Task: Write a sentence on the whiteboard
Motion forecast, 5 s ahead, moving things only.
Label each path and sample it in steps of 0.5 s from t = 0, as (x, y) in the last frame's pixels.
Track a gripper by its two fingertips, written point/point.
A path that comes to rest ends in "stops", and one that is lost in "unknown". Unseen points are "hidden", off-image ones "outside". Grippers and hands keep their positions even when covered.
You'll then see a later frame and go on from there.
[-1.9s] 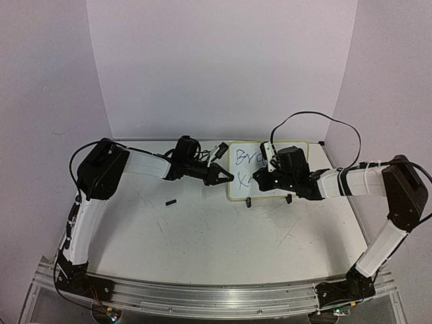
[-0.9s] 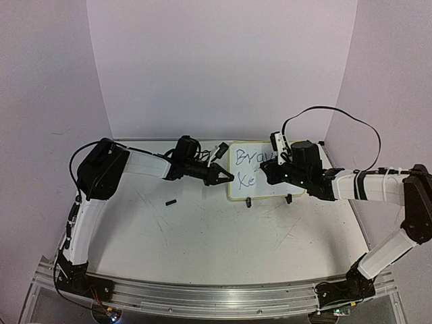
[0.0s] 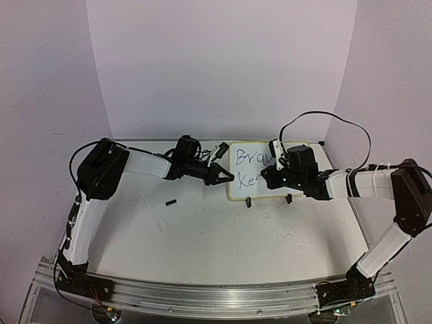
whiteboard marker: (263, 172) (264, 173) (265, 173) (266, 172) (265, 172) (264, 170) (262, 173) (263, 175) (268, 172) stops
right gripper: (261, 172)/(264, 174) (262, 173)/(265, 175) (264, 172)/(267, 175) (265, 172)/(268, 174) (264, 172)/(267, 174) (262, 170)/(265, 172) (260, 173)/(264, 175) (261, 175)/(264, 177) (267, 171)/(270, 174) stops

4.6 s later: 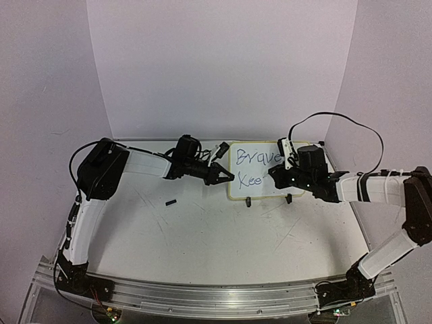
whiteboard marker: (271, 170) (270, 169) (269, 169) (269, 168) (270, 172) (270, 180) (268, 179) (268, 173) (268, 172) (269, 180) (269, 181)
right gripper: (269, 170)/(271, 173) (268, 169)/(271, 172) (267, 169)/(270, 171) (267, 168)/(270, 171) (268, 171)/(271, 174) (268, 180)/(271, 182) (266, 179)/(270, 181) (266, 173)/(270, 176) (266, 172)/(270, 175) (267, 180)/(271, 183) (267, 181)/(270, 184)

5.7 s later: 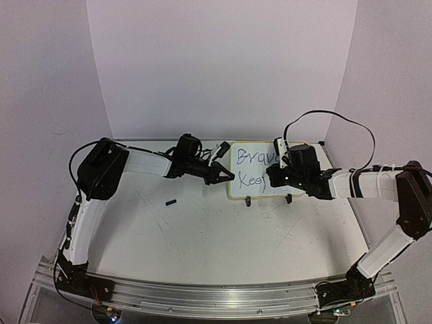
whiteboard marker: (268, 169) (270, 169) (275, 172) (274, 175) (275, 172) (285, 163) (283, 168) (279, 170) (283, 169) stops
right gripper: (266, 169)/(269, 172) (268, 169)/(272, 172) (273, 171)/(277, 173) (272, 174)/(275, 176) (273, 172)/(276, 174) (283, 162)/(286, 165) (281, 168)/(283, 170) (276, 170)/(279, 172) (281, 169)/(284, 171) stops

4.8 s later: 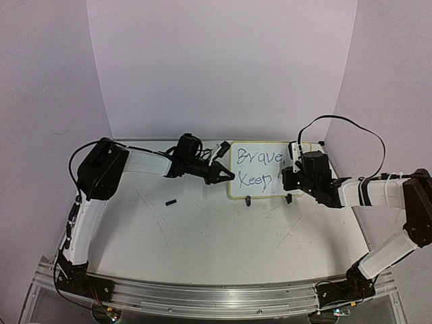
whiteboard marker: (283, 170) (281, 174) (283, 175) (285, 174) (284, 171) (284, 169) (284, 170) (285, 173) (282, 181) (285, 171) (288, 167)
right gripper: (281, 170)/(285, 172) (279, 174)/(282, 176) (282, 175)/(285, 177) (283, 174)/(287, 176) (283, 170)/(286, 172) (283, 169)/(286, 171) (283, 169)/(286, 171) (283, 173)/(287, 175) (280, 181)/(284, 183) (283, 171)/(286, 173) (287, 166)/(290, 169)

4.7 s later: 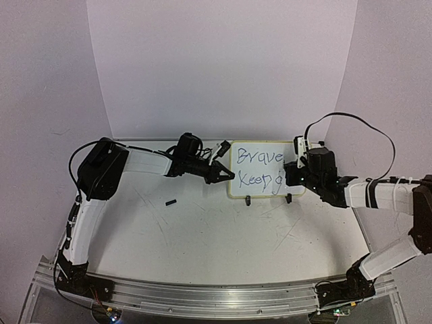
whiteboard marker: (286, 166) (290, 168) (289, 171) (288, 173) (291, 173) (291, 172) (290, 171) (295, 168) stops
right gripper: (284, 165)/(288, 168) (289, 167)/(292, 169) (288, 171)/(291, 173) (287, 173)/(290, 175) (289, 173)/(293, 175) (290, 172)/(293, 174) (289, 171)/(292, 173) (293, 168)/(297, 170) stops

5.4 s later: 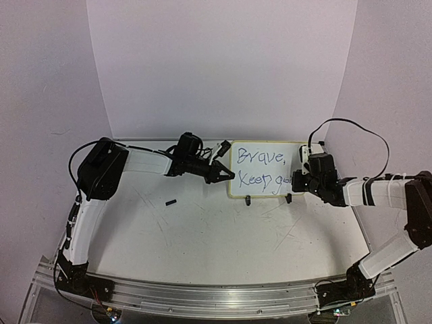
whiteboard marker: (295, 173) (295, 172) (298, 170) (296, 172) (294, 176) (296, 172) (297, 172) (298, 173) (298, 172) (300, 170) (305, 167)
right gripper: (293, 173)/(296, 175) (294, 172)/(297, 174) (296, 169)/(299, 171) (294, 172)/(298, 174) (292, 176)/(296, 177) (295, 172)/(298, 173) (296, 171)/(299, 173) (296, 172)/(300, 174) (297, 172)/(300, 173) (299, 169)/(302, 171) (304, 166)/(307, 168)

